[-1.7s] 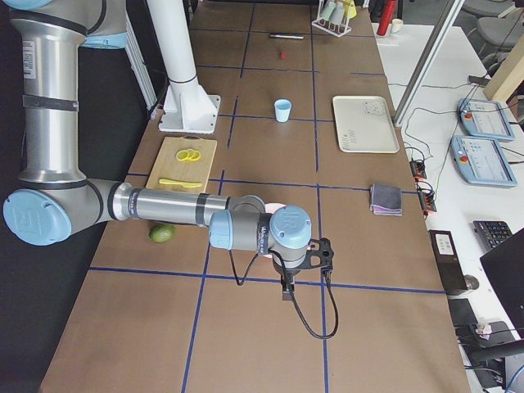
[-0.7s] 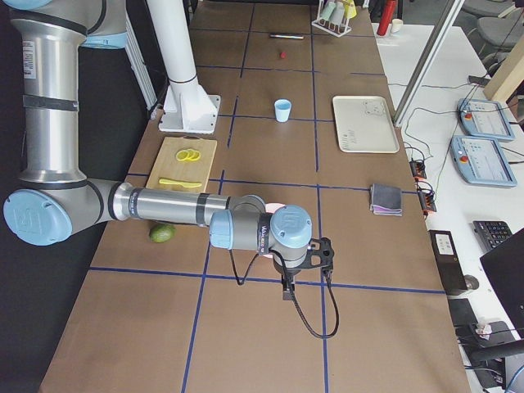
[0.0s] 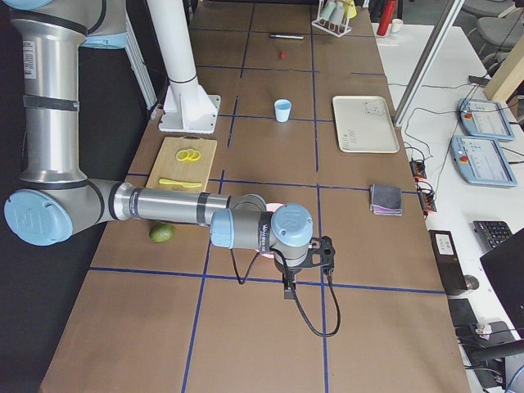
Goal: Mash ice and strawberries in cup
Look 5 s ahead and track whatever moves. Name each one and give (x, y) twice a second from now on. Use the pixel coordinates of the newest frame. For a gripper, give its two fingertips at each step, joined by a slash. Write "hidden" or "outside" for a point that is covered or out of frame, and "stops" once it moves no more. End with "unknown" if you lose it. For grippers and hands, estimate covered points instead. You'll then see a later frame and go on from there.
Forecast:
robot's right gripper: (288, 260)/(289, 291) (295, 241)/(300, 270) (299, 219)/(306, 246) (300, 196)/(301, 221) (295, 192)/(294, 215) (285, 200)/(283, 223) (275, 205)/(273, 226) (271, 213)/(269, 230) (270, 216)/(269, 232) stops

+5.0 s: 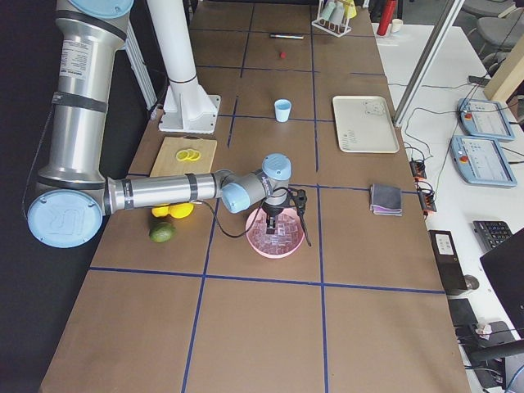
clear ice cube: (271, 230) (271, 228) (272, 217) (279, 187) (284, 147) (286, 105) (285, 100) stops
robot's right gripper: (272, 217)/(270, 232) (271, 218)/(270, 232) (270, 220)/(269, 225) (272, 192)/(272, 197) (290, 141)/(289, 145) (285, 100)/(284, 103) (282, 87)/(281, 90) (286, 92)/(285, 94) (285, 97)/(284, 99) stops

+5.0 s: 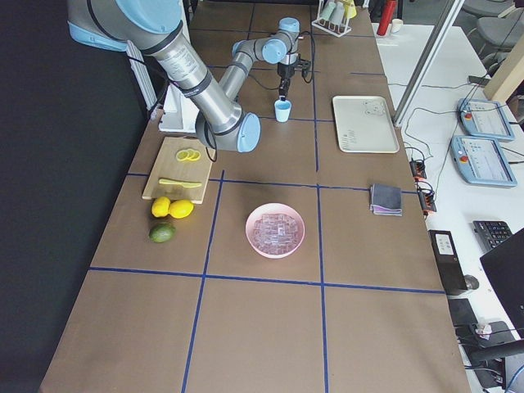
robot's right gripper: (284, 98)/(283, 101) (285, 95)/(283, 102) (287, 91)/(283, 101) (289, 87)/(285, 98) (292, 93)/(288, 108) (286, 123)/(284, 139) (280, 162)/(281, 182) (278, 195)/(280, 217) (277, 213)/(277, 234) (277, 222)/(278, 239) (278, 226)/(279, 242)

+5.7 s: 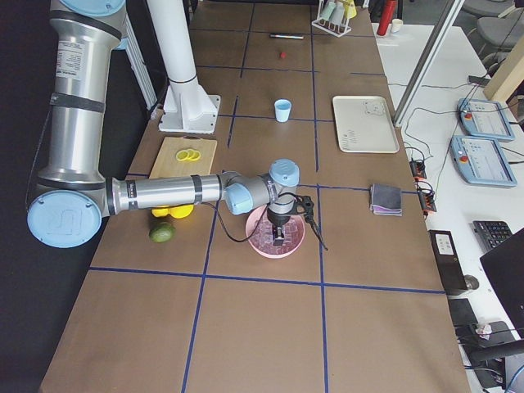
clear ice cube: (278, 243) (278, 243) (273, 236) (270, 221) (274, 177) (278, 134) (281, 97) (282, 98) stops
robot's right gripper: (275, 229)/(276, 244) (274, 230)/(276, 246) (275, 234)/(275, 241) (264, 220)/(265, 225) (277, 178)/(278, 183) (288, 115)/(288, 119) (282, 95)/(281, 98) (283, 96)/(283, 99) stops

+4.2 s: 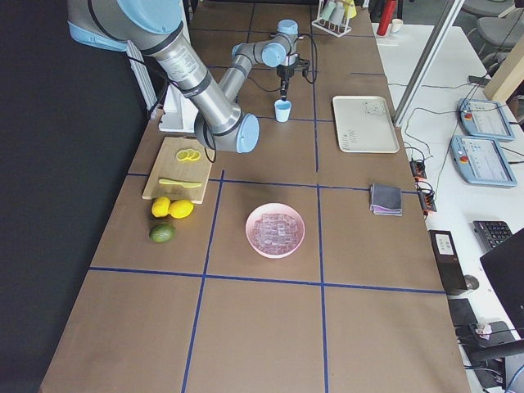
robot's right gripper: (284, 97)/(284, 100) (284, 98)/(284, 101) (284, 99)/(283, 103) (285, 93)/(283, 104) (286, 91)/(283, 102) (288, 93)/(285, 107) (284, 121)/(283, 137) (282, 166)/(284, 184) (284, 195)/(286, 215) (284, 211)/(285, 231) (283, 219)/(284, 239)

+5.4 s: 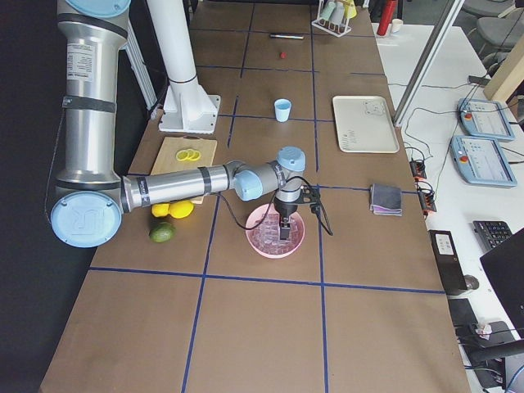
clear ice cube: (283, 235) (283, 234) (283, 230) (283, 212) (285, 168) (283, 139) (282, 111) (282, 99) (283, 100) hidden hidden
robot's right gripper: (282, 221)/(283, 239) (281, 225)/(281, 238) (281, 226)/(282, 233) (280, 211)/(280, 215) (285, 159)/(286, 163) (281, 112)/(281, 116) (281, 99)/(281, 102) (284, 99)/(284, 101) (284, 98)/(284, 101) stops

